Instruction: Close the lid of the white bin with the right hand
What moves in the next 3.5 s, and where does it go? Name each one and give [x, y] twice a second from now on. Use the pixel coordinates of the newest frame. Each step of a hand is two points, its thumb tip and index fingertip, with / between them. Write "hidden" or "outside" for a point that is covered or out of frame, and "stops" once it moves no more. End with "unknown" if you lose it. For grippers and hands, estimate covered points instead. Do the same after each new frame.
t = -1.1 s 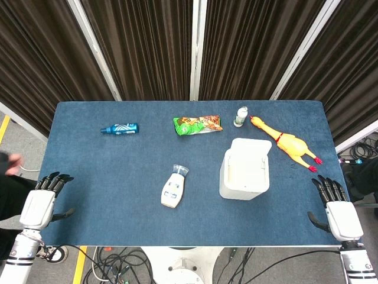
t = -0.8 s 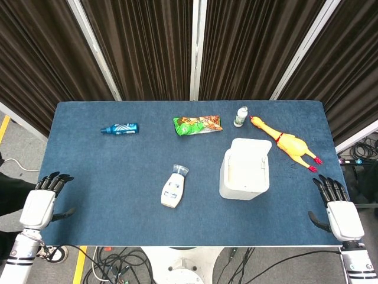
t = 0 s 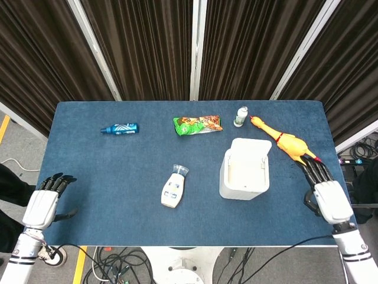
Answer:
white bin lid: [250, 149] [250, 149] [250, 148] [249, 149] [247, 155] [247, 166] stops
right robot hand: [305, 200]/[297, 163] [282, 169]/[263, 129] [266, 166]/[247, 129] [262, 175]/[241, 140] [261, 193]/[238, 159] [262, 212]/[236, 180] stops

